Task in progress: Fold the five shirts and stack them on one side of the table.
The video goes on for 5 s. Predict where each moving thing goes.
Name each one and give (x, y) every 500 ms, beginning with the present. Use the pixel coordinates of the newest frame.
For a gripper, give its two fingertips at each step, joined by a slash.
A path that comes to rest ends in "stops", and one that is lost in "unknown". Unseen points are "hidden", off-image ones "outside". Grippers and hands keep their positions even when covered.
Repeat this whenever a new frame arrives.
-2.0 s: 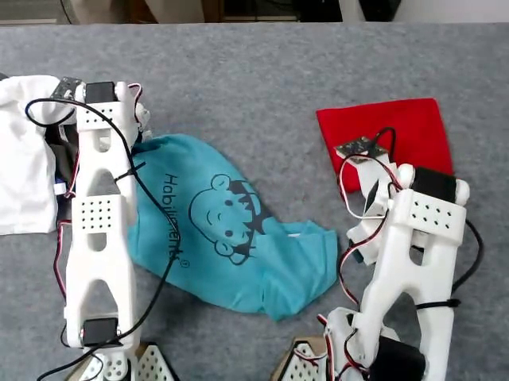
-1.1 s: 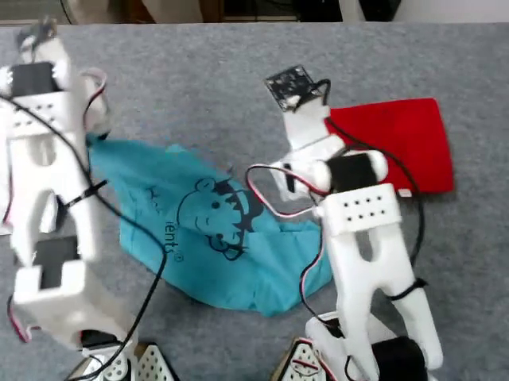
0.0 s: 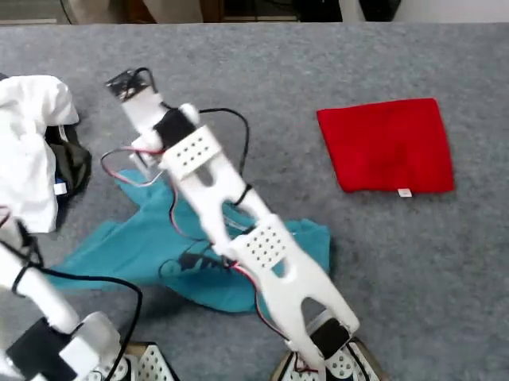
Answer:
teal printed T-shirt: (195, 248) (160, 265) (152, 270) (162, 264) (179, 261) (185, 264) (186, 264) (186, 264) (186, 264) (187, 251) (188, 230)
left gripper: (33, 283)/(35, 278) (6, 302)/(7, 296) outside outside (47, 269)/(51, 264) (70, 259)/(75, 256) (77, 263)/(81, 260) (78, 265)/(83, 262) (78, 264)/(83, 261) (72, 241)/(77, 238) (63, 204)/(68, 200)
right gripper: (165, 175)/(146, 187) (141, 196)/(129, 206) (138, 202)/(134, 206) (171, 183)/(167, 187) (230, 192)/(224, 195) (259, 205)/(252, 207) (258, 195)/(252, 197) (254, 190)/(247, 193) (256, 190)/(250, 192) (260, 164)/(253, 166) (261, 122)/(254, 125)

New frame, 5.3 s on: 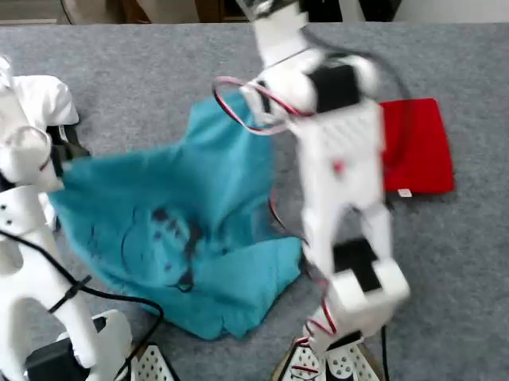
teal printed T-shirt: (189, 217) (254, 131) (286, 173) (267, 157) (248, 141) (249, 121) (279, 147) (284, 194) (249, 159) (221, 135) (223, 150)
left gripper: (57, 182)/(63, 177) (13, 147)/(21, 141) (2, 232)/(5, 230) (11, 181)/(18, 178) (21, 129)/(31, 127) (16, 118)/(24, 116) (0, 173)/(4, 170) (14, 183)/(22, 182) (49, 112)/(57, 110) (78, 62)/(86, 60) (88, 96)/(95, 95)
right gripper: (262, 97)/(255, 100) (412, 3)/(397, 5) (487, 31)/(460, 35) (451, 19)/(429, 22) (415, 7)/(397, 8) (394, 0)/(378, 0) outside (475, 14)/(470, 21) (389, 8)/(383, 13) (319, 9)/(313, 11) (316, 32)/(310, 35)

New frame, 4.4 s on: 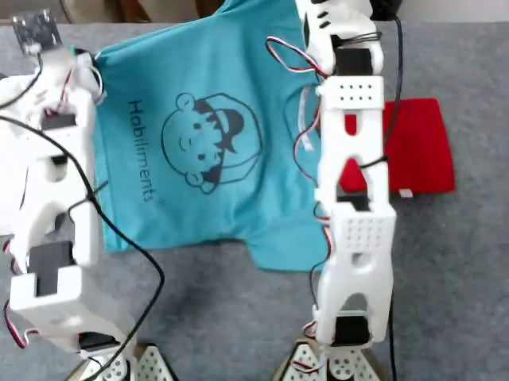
teal printed T-shirt: (221, 132) (223, 147) (224, 162) (226, 176) (225, 182) (225, 188) (226, 190) (227, 192) (225, 192) stops
left gripper: (76, 55)/(84, 53) (86, 89)/(93, 88) (96, 123)/(102, 122) (104, 155)/(110, 154) (108, 176)/(113, 175) (111, 197)/(116, 196) (113, 208)/(118, 207) (114, 217)/(118, 216) (104, 221)/(119, 220) (89, 196)/(110, 190) (100, 196)/(117, 188)
right gripper: (320, 4)/(313, 6) (317, 27)/(311, 30) (314, 51)/(308, 53) (312, 81)/(306, 83) (313, 134)/(307, 137) (315, 188)/(309, 191) (323, 219)/(318, 222) (334, 244)/(328, 248) (338, 240)/(327, 246) (306, 204)/(292, 211) (286, 209)/(274, 215)

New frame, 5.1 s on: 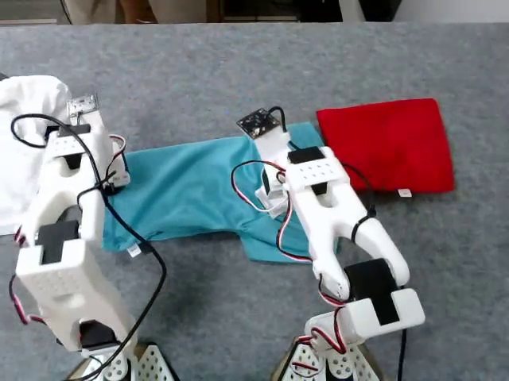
left gripper: (103, 198)/(119, 189) (102, 183)/(117, 175) (102, 183)/(117, 175) (102, 183)/(117, 175) (100, 182)/(116, 174) (98, 179)/(113, 172) (89, 172)/(103, 164) (80, 164)/(93, 156) (77, 152)/(92, 144) (87, 154)/(104, 147) (94, 194)/(110, 188)
right gripper: (283, 212)/(271, 218) (282, 251)/(270, 259) (291, 242)/(278, 254) (296, 264)/(285, 272) (297, 197)/(286, 206) (299, 144)/(288, 152) (304, 144)/(294, 151) (309, 144)/(300, 150) (310, 131)/(300, 137) (303, 124)/(292, 131) (302, 146)/(292, 152)

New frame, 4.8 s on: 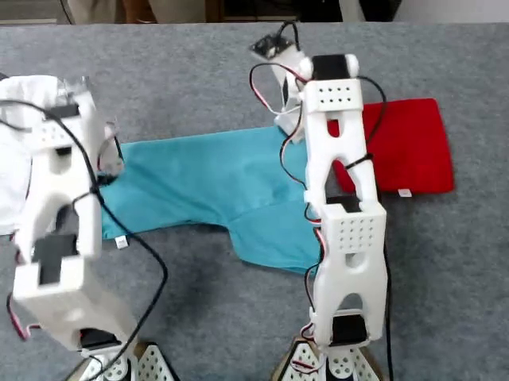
teal printed T-shirt: (218, 191) (217, 191) (216, 191) (216, 191) (216, 191) (216, 191) (216, 191) (216, 192) (215, 192) (212, 190) (204, 182)
left gripper: (96, 189)/(112, 183) (91, 202)/(106, 196) (86, 209)/(101, 204) (84, 193)/(99, 186) (82, 188)/(97, 181) (81, 201)/(96, 195) (80, 215)/(94, 208) (80, 219)/(94, 213) (81, 222)/(95, 216) stops
right gripper: (300, 143)/(289, 149) (305, 149)/(295, 156) (310, 158)/(301, 164) (318, 174)/(309, 180) (317, 195)/(309, 203) (303, 224)/(296, 235) (288, 253)/(283, 267) (284, 255)/(280, 267) (281, 249)/(278, 258) (278, 234)/(276, 239) (275, 180)/(272, 186)

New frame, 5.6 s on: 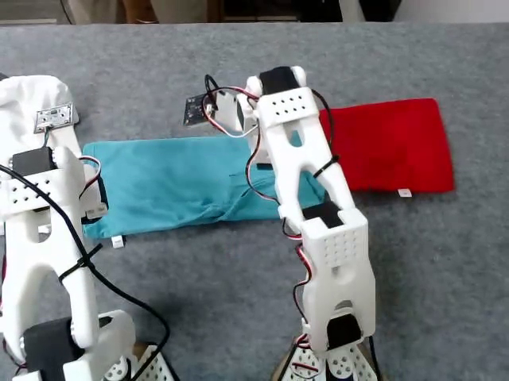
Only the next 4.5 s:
right gripper: (270, 160)/(268, 165) (273, 167)/(269, 181) (251, 179)/(246, 192) (255, 153)/(248, 164) (244, 187)/(235, 197) (238, 201)/(230, 210) (234, 190)/(226, 199) (256, 154)/(247, 162) (279, 159)/(270, 167) (302, 165)/(293, 172)

